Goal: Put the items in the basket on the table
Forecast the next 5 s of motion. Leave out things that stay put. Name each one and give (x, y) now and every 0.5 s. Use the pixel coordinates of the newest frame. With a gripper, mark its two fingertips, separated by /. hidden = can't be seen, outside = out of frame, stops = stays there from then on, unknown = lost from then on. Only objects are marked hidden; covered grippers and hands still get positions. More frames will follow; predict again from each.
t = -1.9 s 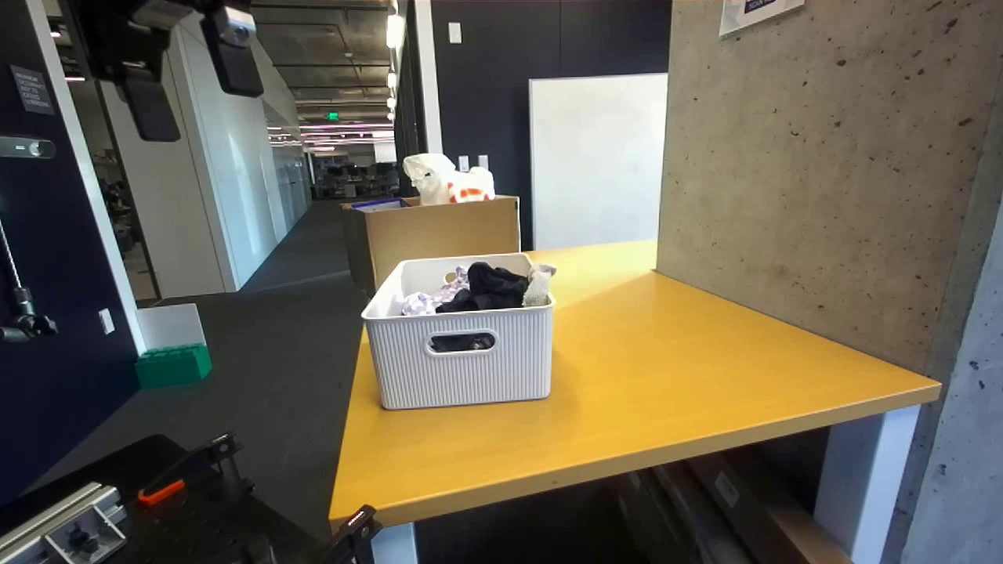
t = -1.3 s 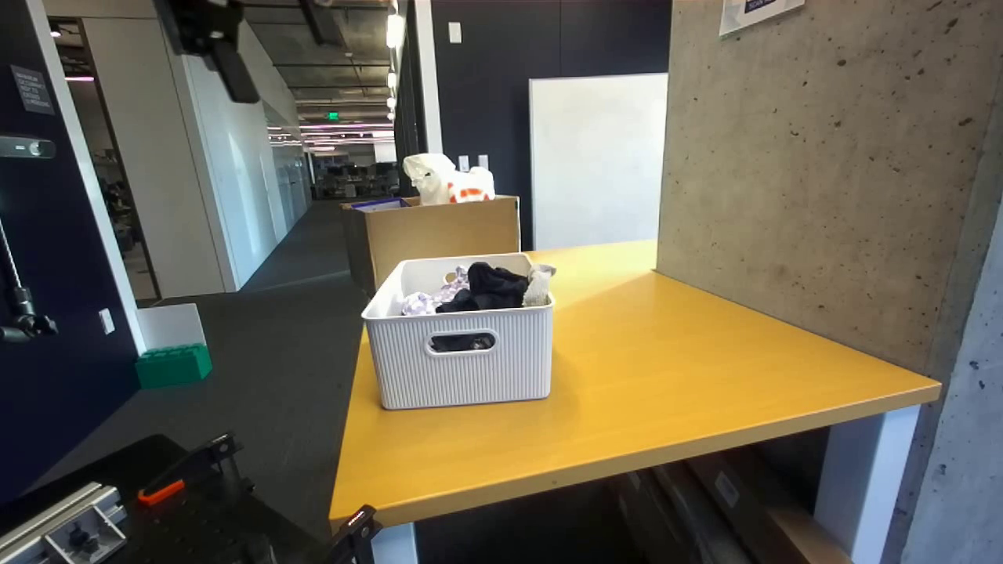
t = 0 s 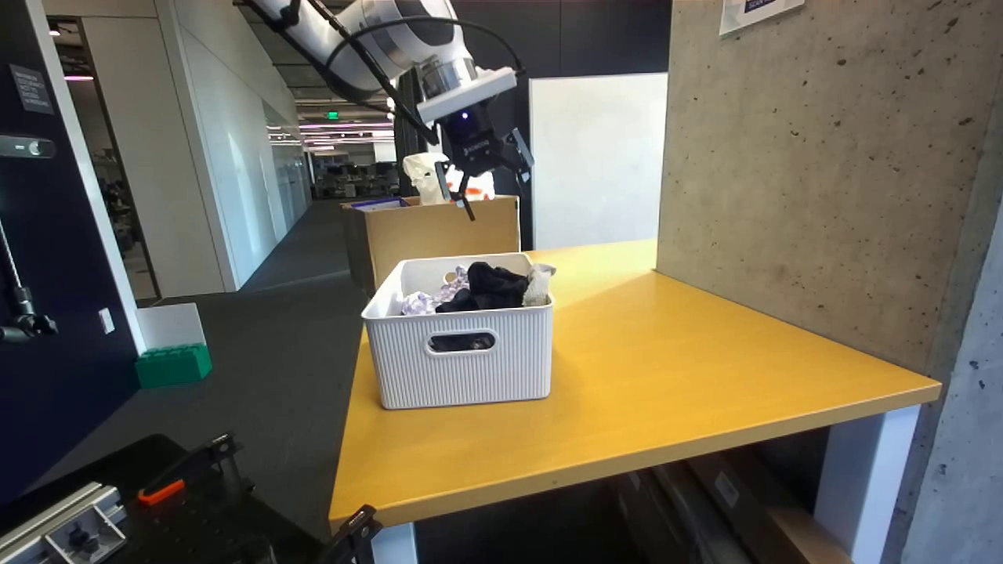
black garment: (484, 301) (484, 301) (484, 301) (484, 301) (485, 301) (488, 292) (491, 278) (511, 259) (600, 224) (688, 189) (716, 196)
gripper: (525, 199)/(476, 220) (515, 236)/(473, 252) (516, 256)/(477, 268) (512, 271)/(478, 280) (504, 281)/(490, 285) (500, 279)/(499, 279) (511, 244)/(510, 244) (529, 169)/(528, 170) (571, 58)/(569, 59) outside outside

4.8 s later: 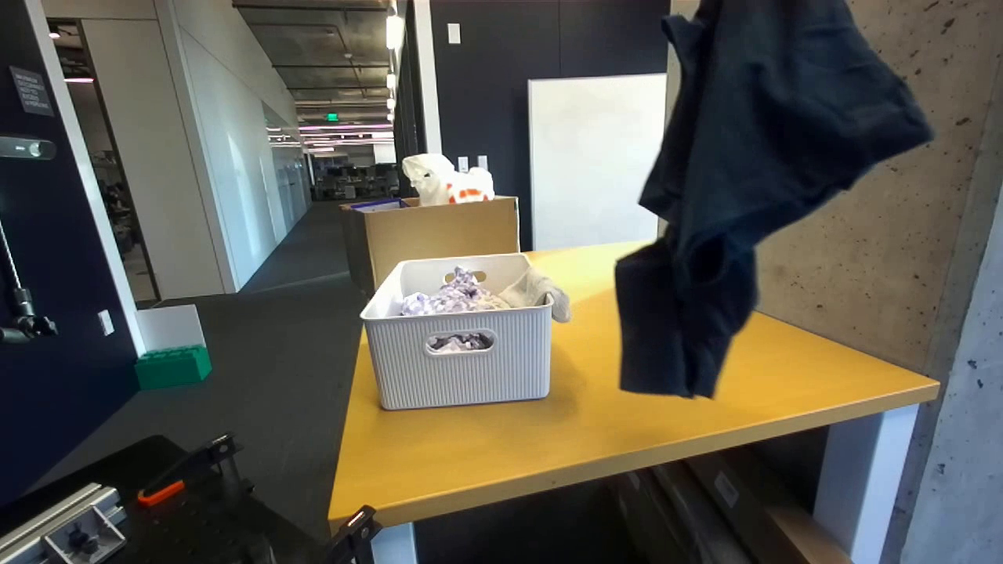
black garment: (741, 168) (678, 234) (600, 240) (614, 290) (615, 328) (621, 346) stops
gripper: outside (668, 55)/(666, 57) (629, 92)/(627, 93) (645, 166)/(644, 167) (620, 215)/(610, 218) (622, 198)/(583, 213) (569, 182)/(520, 197) (519, 199)/(475, 210) (519, 203)/(476, 214) (493, 220)/(454, 231) (475, 256)/(447, 272)

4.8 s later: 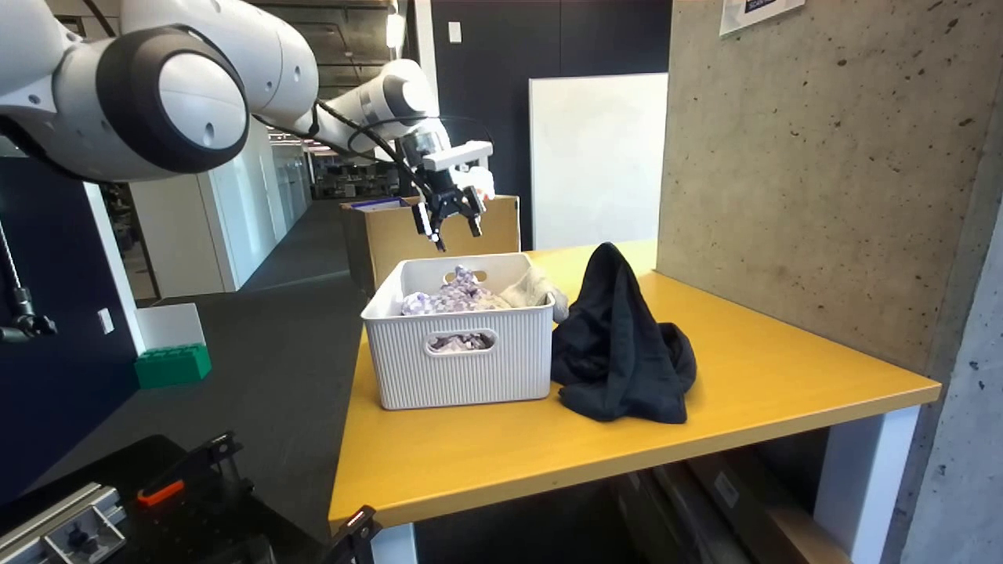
purple and white patterned cloth: (447, 309) (447, 309) (447, 311) (449, 307) (450, 288) (452, 266) (453, 245) (446, 247) (428, 255) (405, 258) (398, 271)
gripper: (476, 235)/(445, 250) (472, 286)/(447, 303) (463, 294)/(450, 304) (454, 280)/(452, 282) (460, 233)/(458, 235) (469, 178)/(466, 179) (464, 139)/(461, 141) (449, 144)/(446, 146) (414, 169)/(412, 170) (370, 184)/(368, 184) (340, 180)/(340, 180)

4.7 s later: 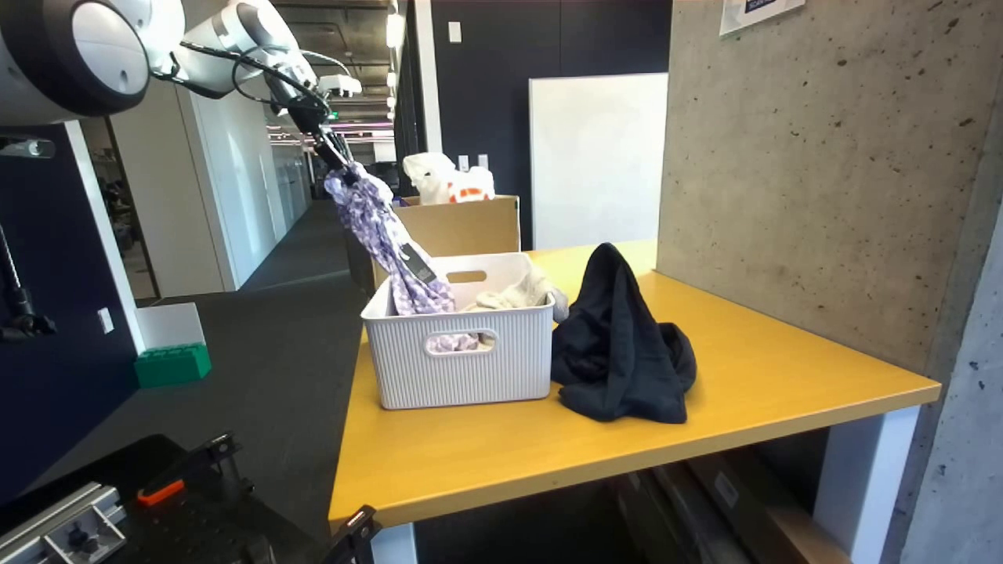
purple and white patterned cloth: (396, 257) (400, 284) (403, 304) stops
gripper: (355, 182)/(354, 183) (334, 180)/(333, 181) (337, 176)/(331, 179) (380, 165)/(367, 171) (427, 180)/(409, 188) (448, 219)/(426, 228) (465, 249)/(443, 262) (470, 273)/(448, 287) (480, 288)/(458, 303) (479, 302)/(460, 316) (478, 312)/(465, 324)

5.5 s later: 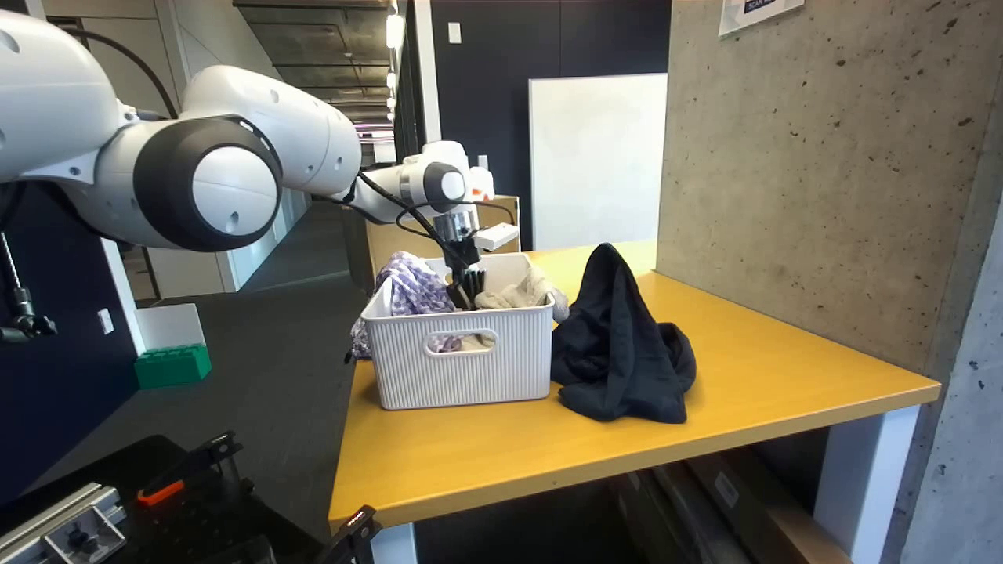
cream towel: (514, 307) (509, 300) (505, 293) (485, 283) (461, 290) (447, 323) stops
pale pink cloth: hidden hidden (475, 331) (462, 322) (444, 310) (434, 301) stops
gripper: (476, 319)/(472, 323) (475, 320)/(473, 321) (472, 298)/(470, 300) (429, 239)/(426, 240) (414, 258)/(409, 258) (409, 269)/(380, 269) (449, 264)/(404, 264) (469, 280)/(425, 282) (461, 292)/(420, 297) (450, 302)/(431, 304) (437, 301)/(435, 301)

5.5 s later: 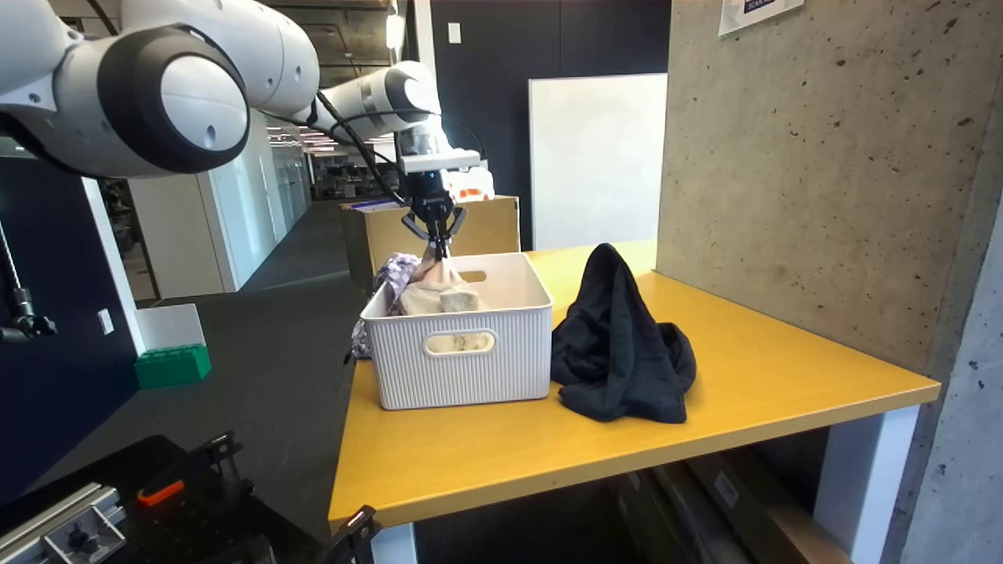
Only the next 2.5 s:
pale pink cloth: (434, 291) (408, 250) (385, 218) (378, 247) (372, 275) (367, 298)
gripper: (444, 260)/(442, 260) (410, 177)/(408, 178) (349, 116)/(346, 117) (311, 86)/(309, 88) (322, 91)/(320, 92) (366, 98)/(344, 106)

